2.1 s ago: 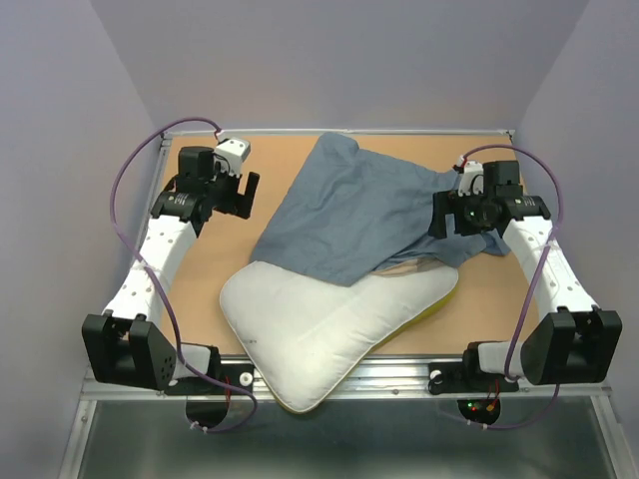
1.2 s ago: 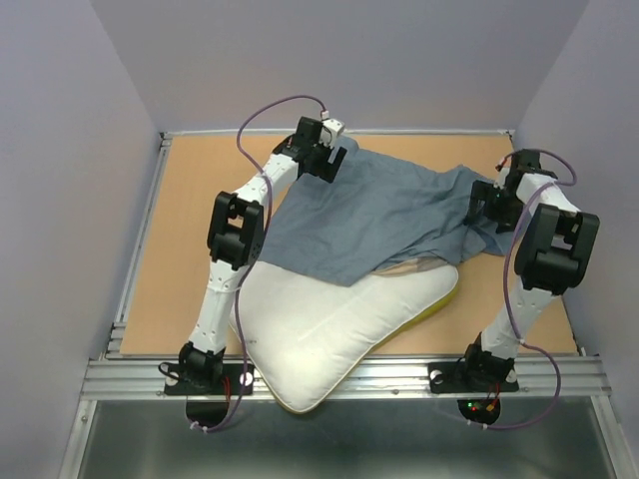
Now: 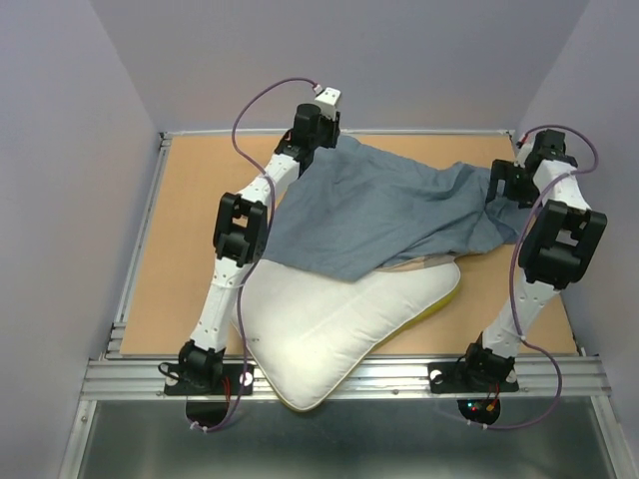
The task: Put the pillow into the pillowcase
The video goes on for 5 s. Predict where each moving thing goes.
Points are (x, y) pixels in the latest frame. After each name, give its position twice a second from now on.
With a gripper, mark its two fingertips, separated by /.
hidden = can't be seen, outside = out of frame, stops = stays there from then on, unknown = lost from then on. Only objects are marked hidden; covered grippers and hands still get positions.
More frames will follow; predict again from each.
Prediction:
white pillow with yellow edge: (332, 302) (332, 302) (332, 302) (307, 286) (267, 256) (232, 220) stops
blue-grey pillowcase: (380, 209) (380, 209) (383, 206) (401, 202) (425, 198) (426, 198) (426, 198) (426, 198) (426, 198) (418, 203) (413, 214)
robot's left gripper: (332, 129)/(340, 131) (269, 151)/(294, 160) (248, 248)/(262, 271) (260, 277)/(261, 278) (192, 236)/(192, 236) (157, 187)/(181, 207) (250, 193)/(267, 216) (249, 200)/(268, 221) (246, 200)/(266, 220) (230, 193)/(254, 209) (230, 197)/(253, 214)
robot's right gripper: (486, 200)/(516, 206) (384, 140)/(411, 130) (341, 181)/(363, 167) (360, 160)/(360, 160) (449, 147)/(449, 147) (447, 159)/(475, 149) (426, 205)/(443, 189) (400, 268)/(411, 249) (407, 257)/(407, 257) (350, 266)/(350, 266) (354, 220)/(367, 211)

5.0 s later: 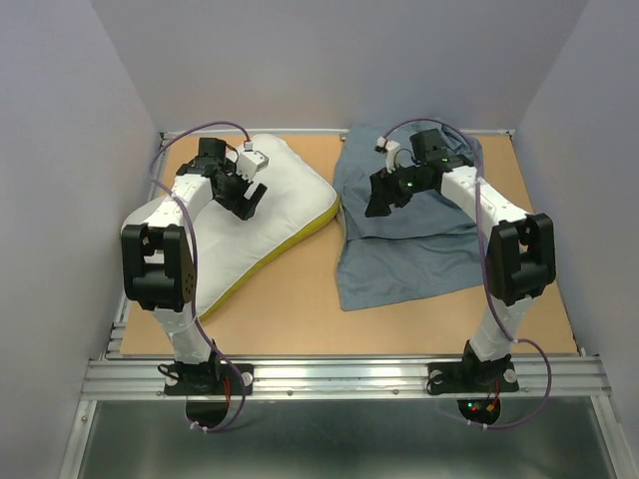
white pillow with yellow edge: (232, 220) (229, 214) (226, 208) stops
blue-grey pillowcase: (412, 215) (398, 224) (382, 234) (382, 234) (411, 224) (444, 215) (446, 217) (431, 218) (419, 220) stops
robot's left gripper: (231, 196)/(253, 214) (241, 193)/(255, 209) (221, 186)/(239, 200) (221, 187)/(241, 201) (221, 191)/(242, 206) (235, 191)/(254, 211) (239, 197)/(257, 217) (230, 165)/(252, 182) (244, 173)/(262, 189) (248, 184)/(248, 184) (236, 175)/(236, 175)
robot's right gripper: (363, 216)/(376, 206) (407, 265)/(416, 249) (333, 249)/(342, 242) (375, 175)/(391, 167) (403, 166)/(421, 160) (443, 193)/(469, 189) (449, 263)/(458, 257) (392, 284)/(399, 279) (355, 255)/(367, 248) (386, 219)/(403, 211) (388, 229)/(404, 216)

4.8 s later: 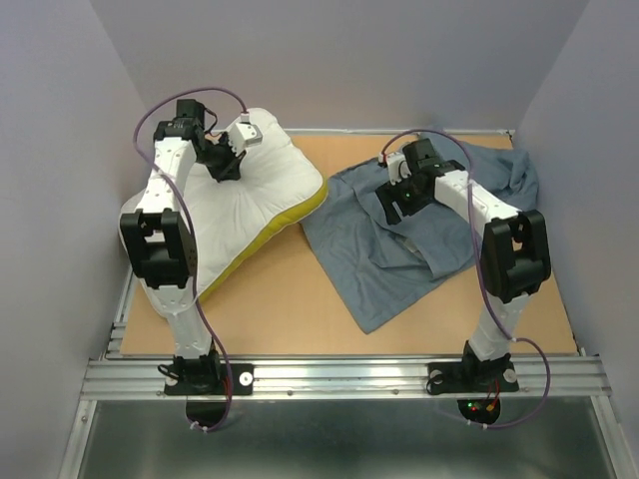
white pillow with yellow edge: (223, 208) (223, 211) (220, 219) (233, 241) (278, 261) (310, 251) (317, 222) (317, 223) (332, 234) stops
robot's left gripper: (240, 177)/(240, 177) (236, 184)/(236, 184) (234, 192)/(234, 192) (253, 216)/(253, 216) (301, 245)/(301, 245) (343, 237)/(343, 237) (351, 200)/(351, 200) (356, 201)/(356, 201) (369, 199)/(377, 200) (343, 215)/(354, 248) (344, 267)/(345, 277)
robot's right gripper: (387, 223)/(405, 211) (388, 236)/(401, 222) (395, 231)/(400, 227) (401, 207)/(401, 206) (412, 198)/(412, 198) (408, 195)/(408, 195) (408, 212)/(408, 212) (397, 219)/(397, 219) (395, 214)/(395, 214) (401, 224)/(401, 224) (401, 225)/(401, 225)

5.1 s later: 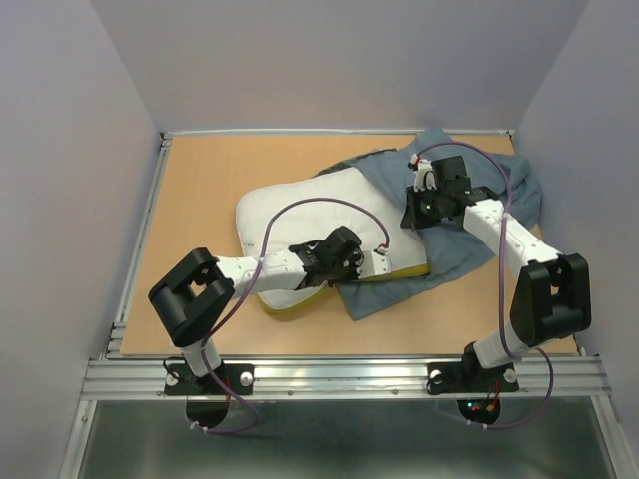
white pillow with yellow edge: (332, 237) (344, 228) (346, 225) (352, 213) (354, 208) (364, 198) (357, 242) (359, 283) (359, 283) (363, 281) (370, 275)
blue-grey pillowcase: (428, 221) (430, 213) (423, 200) (426, 195) (433, 192) (433, 204) (431, 243) (434, 274) (434, 274) (437, 273) (441, 269)
robot's left gripper: (346, 268)/(346, 269) (380, 232)/(380, 232) (380, 237)/(380, 237) (384, 223)/(384, 223) (385, 216)/(385, 216) (392, 190)/(392, 190) (370, 274)/(370, 274) (348, 263)/(351, 288) (290, 218)/(304, 237) (282, 224)/(297, 243) (315, 232)/(315, 232)
robot's right gripper: (400, 225)/(400, 225) (391, 202)/(391, 202) (432, 205)/(456, 208) (438, 245)/(458, 256) (429, 239)/(429, 239) (373, 258)/(373, 258) (386, 213)/(401, 208) (364, 194)/(383, 188) (343, 208)/(359, 194) (345, 209)/(346, 208) (325, 196)/(325, 196)

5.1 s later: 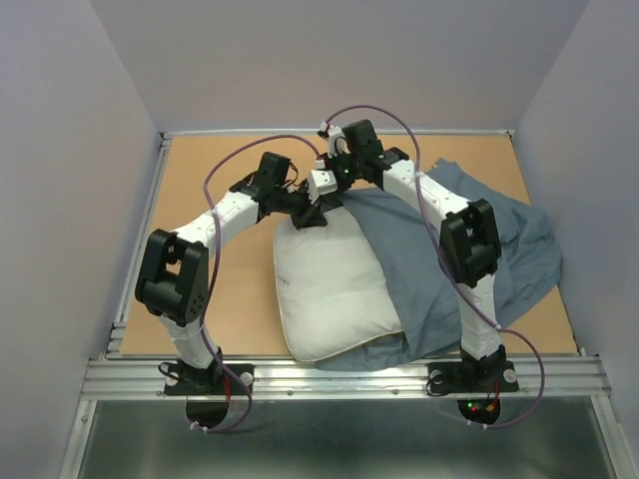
white pillow with yellow edge: (371, 273) (362, 261) (345, 250) (346, 247) (346, 236) (353, 213) (359, 206) (360, 199) (365, 187) (367, 185) (364, 204)
blue-grey pillowcase: (442, 268) (424, 248) (395, 224) (390, 221) (378, 208) (377, 194) (382, 192) (384, 195) (388, 198) (387, 201) (380, 211)
robot's left gripper: (328, 222)/(328, 222) (323, 212)/(323, 212) (274, 211)/(293, 214) (315, 250)/(326, 283) (337, 282)/(345, 314) (352, 254)/(352, 254) (359, 248)/(360, 248) (363, 236)/(363, 236) (400, 191)/(400, 192) (397, 186)/(398, 186) (355, 222)/(370, 245)
robot's right gripper: (315, 193)/(315, 193) (287, 179)/(287, 179) (282, 182)/(300, 177) (377, 228)/(396, 225) (371, 213)/(388, 212) (414, 209)/(437, 212) (405, 243)/(425, 253) (407, 231)/(407, 231) (397, 239)/(397, 239) (400, 250)/(400, 250) (400, 260)/(404, 260)

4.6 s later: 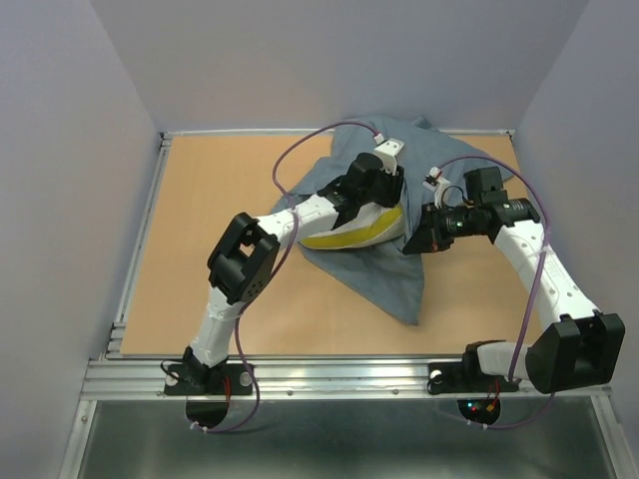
white pillow with yellow edge: (367, 186) (363, 209) (360, 220) (361, 220) (370, 221) (397, 213) (397, 205) (396, 198) (388, 182) (382, 189) (379, 194)
blue-grey pillowcase: (387, 202) (379, 214) (374, 220) (374, 220) (379, 222) (396, 225) (392, 221) (388, 218) (374, 208) (370, 217) (368, 222)
robot's left gripper: (396, 188)/(405, 192) (338, 226)/(351, 250) (246, 205)/(269, 213) (213, 197)/(239, 199) (245, 206)/(267, 210) (281, 226)/(281, 226) (289, 226)/(289, 226) (282, 245)/(282, 245) (262, 230)/(262, 230) (267, 240)/(269, 241) (258, 231)/(271, 240)
robot's right gripper: (402, 251)/(402, 251) (397, 260)/(409, 258) (362, 222)/(385, 204) (290, 232)/(309, 208) (310, 225)/(310, 225) (344, 217)/(346, 214) (313, 273)/(324, 239) (352, 226)/(353, 225) (354, 193)/(355, 190) (337, 247)/(351, 217) (433, 248)/(460, 238)

